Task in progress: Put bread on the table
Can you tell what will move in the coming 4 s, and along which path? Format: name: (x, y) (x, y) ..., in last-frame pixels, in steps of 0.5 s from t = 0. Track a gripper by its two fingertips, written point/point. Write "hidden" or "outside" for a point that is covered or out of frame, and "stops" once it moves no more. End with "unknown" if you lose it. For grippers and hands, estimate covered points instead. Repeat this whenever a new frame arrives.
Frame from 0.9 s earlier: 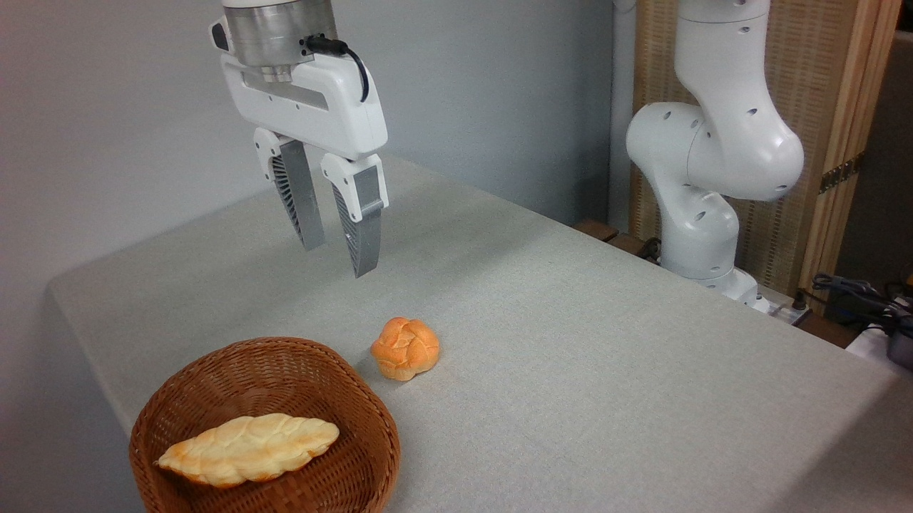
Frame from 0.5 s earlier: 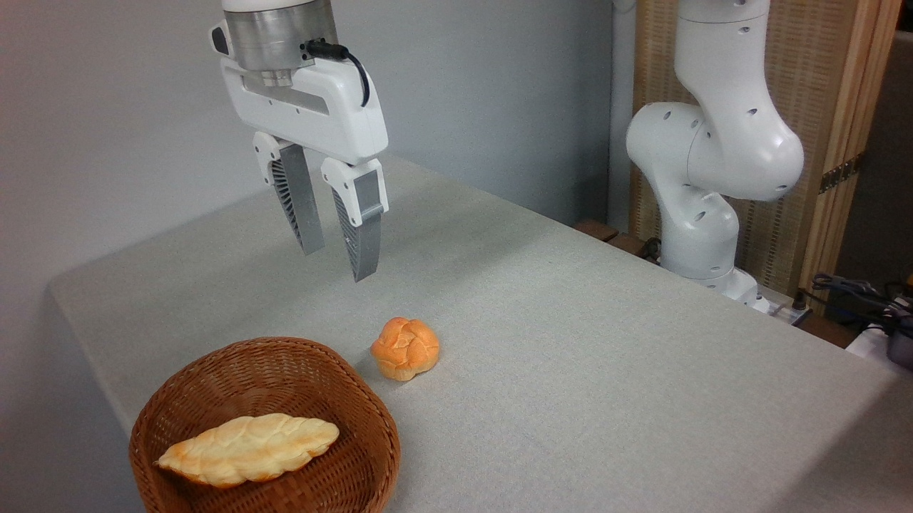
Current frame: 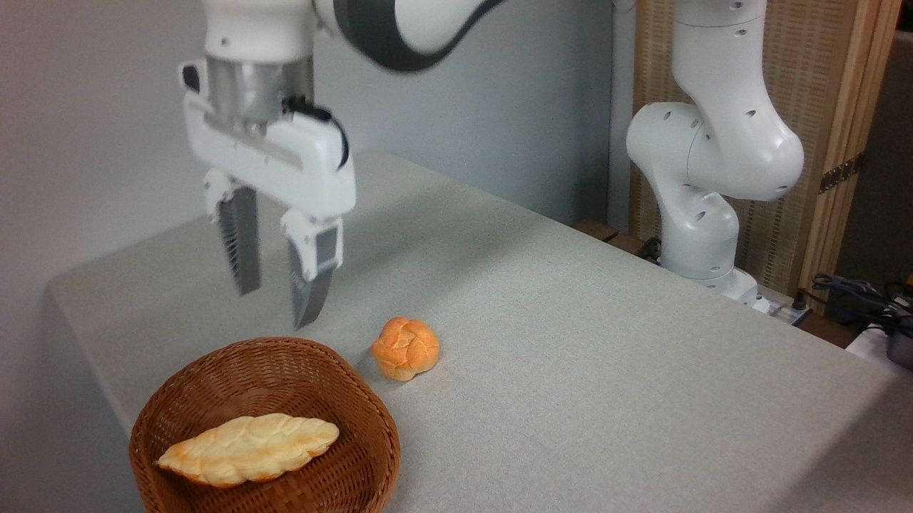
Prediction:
long braided bread: (248, 449) (248, 449) (248, 451) (248, 453) (247, 453) (277, 413) (412, 325) (449, 334) (484, 375)
robot gripper: (250, 291)/(305, 325) (237, 413)/(268, 456) (245, 425)/(265, 460) (254, 436)/(262, 465) (253, 435)/(261, 463) (277, 395)/(290, 410) (403, 309)/(422, 324) (429, 297)/(451, 312) (403, 280)/(434, 302)

